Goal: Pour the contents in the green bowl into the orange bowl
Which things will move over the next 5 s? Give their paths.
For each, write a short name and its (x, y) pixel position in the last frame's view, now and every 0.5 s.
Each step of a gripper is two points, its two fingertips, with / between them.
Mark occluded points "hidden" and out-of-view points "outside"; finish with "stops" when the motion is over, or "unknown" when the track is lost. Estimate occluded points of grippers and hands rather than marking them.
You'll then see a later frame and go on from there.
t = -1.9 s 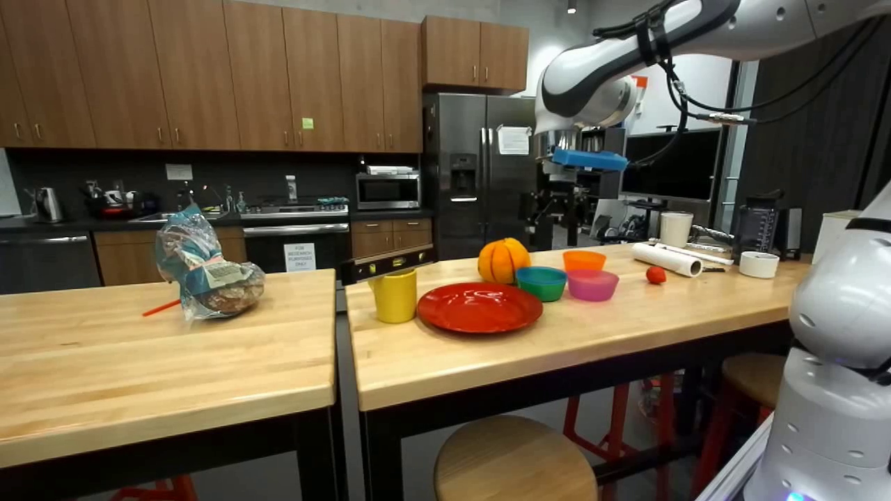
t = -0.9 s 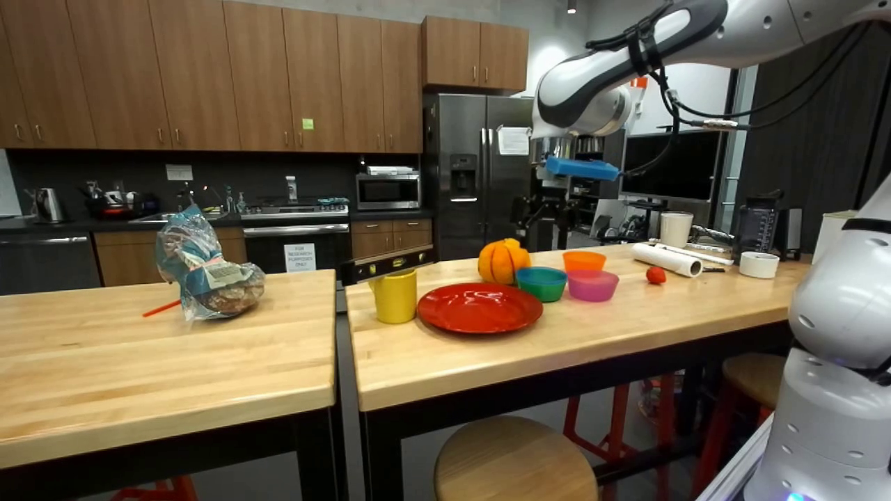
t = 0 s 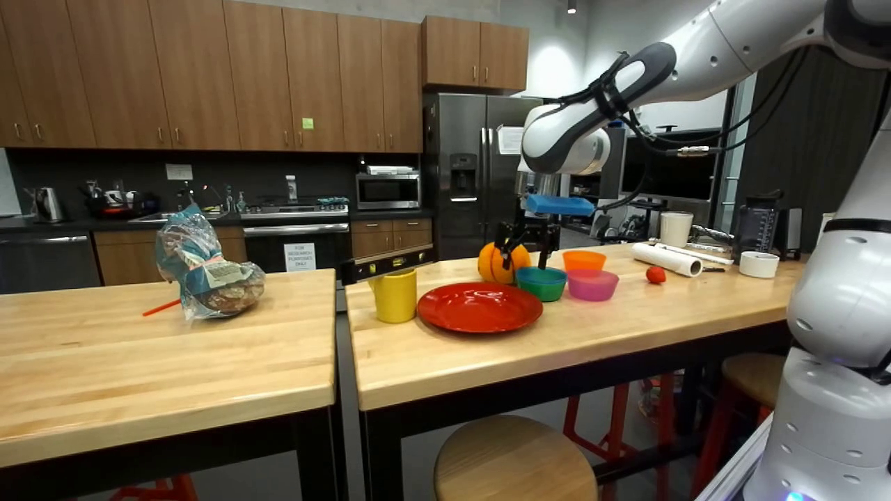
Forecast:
green bowl with blue rim: (542, 283) (542, 283) (542, 283) (542, 283) (542, 283) (542, 283) (543, 282) (539, 279) (543, 271) (555, 255) (569, 237)
gripper: (540, 270)/(507, 271) (544, 270)/(512, 271) (555, 256)/(524, 258) (561, 254)/(536, 258) (560, 261)/(538, 267) (561, 269)/(540, 275) (562, 275)/(550, 278) (554, 276)/(551, 277) (558, 268)/(557, 268) (571, 252)/(569, 252) (589, 234)/(587, 234)

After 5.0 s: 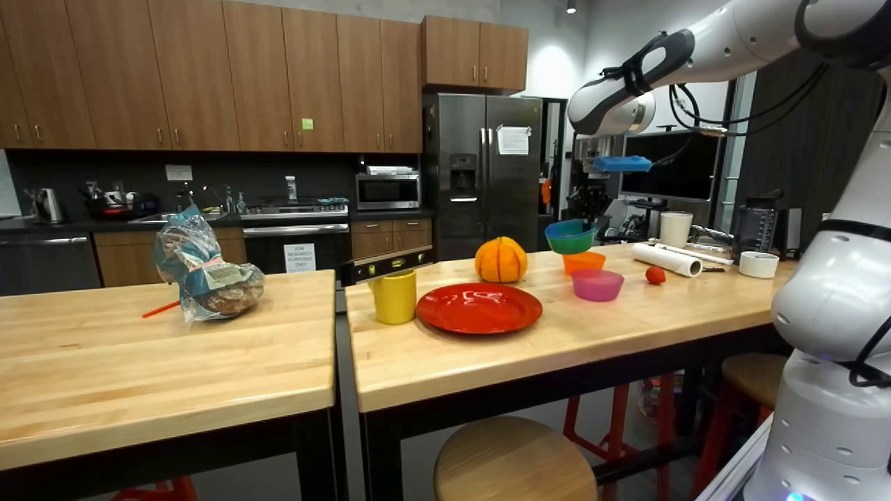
green bowl with blue rim: (569, 237) (574, 228) (573, 229) (580, 229) (592, 227) (597, 224) (599, 221) (600, 222) (599, 225) stops
gripper: (589, 234)/(587, 234) (596, 224)/(594, 224) (593, 225)/(591, 225) (599, 223)/(597, 223) (615, 219)/(613, 219) (617, 211)/(615, 212) (618, 205)/(617, 206) (616, 205)/(615, 207) (615, 210)/(613, 211) stops

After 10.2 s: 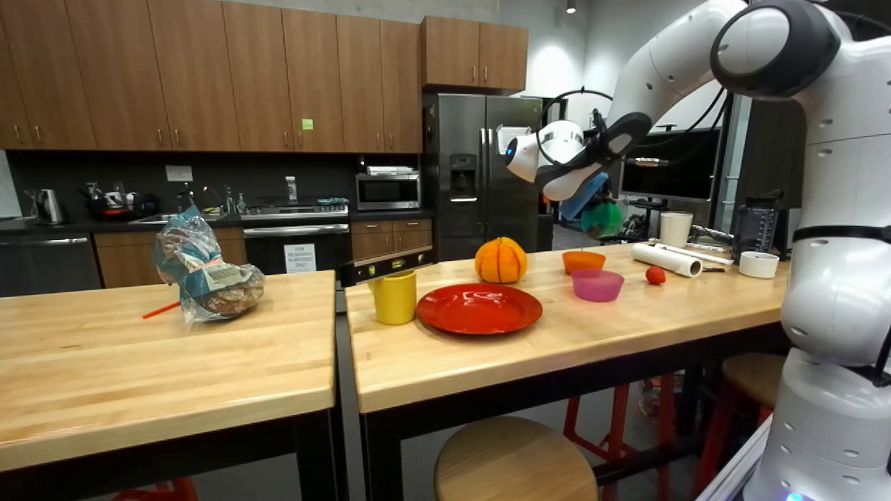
green bowl with blue rim: (601, 218) (603, 216) (601, 213) (601, 210) (603, 205) (604, 202) (603, 198) stops
gripper: (615, 201)/(613, 202) (616, 199)/(615, 201) (614, 195)/(612, 197) (614, 193)/(613, 195) (616, 189)/(614, 191) (617, 186)/(615, 187) (615, 181)/(614, 183) (613, 177)/(612, 179) stops

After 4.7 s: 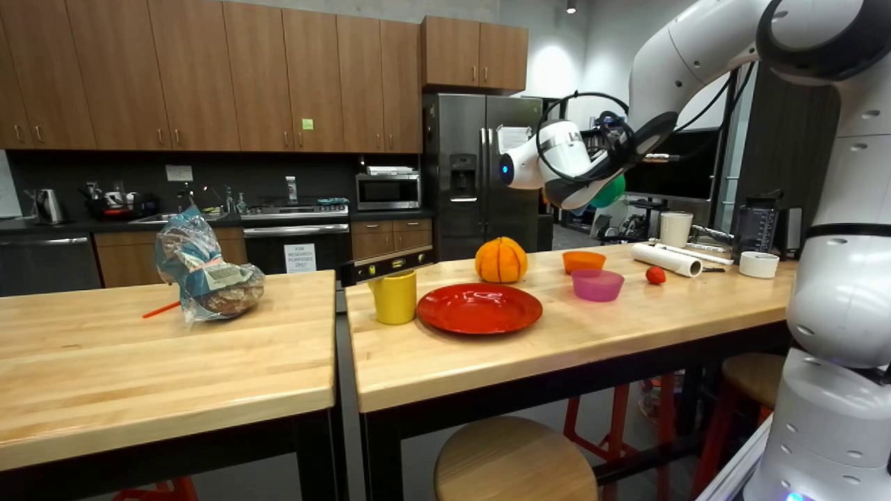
green bowl with blue rim: (603, 186) (595, 201) (575, 215) (556, 231) (547, 247) (549, 259) (550, 267) (550, 274) stops
gripper: (615, 167)/(614, 169) (610, 183)/(609, 184) (595, 197)/(593, 198) (578, 220)/(576, 221) (569, 242)/(567, 242) (573, 256)/(571, 256) (574, 266)/(572, 266) (577, 268)/(572, 268) (586, 263)/(564, 264) (587, 248)/(556, 249) (587, 236)/(559, 238)

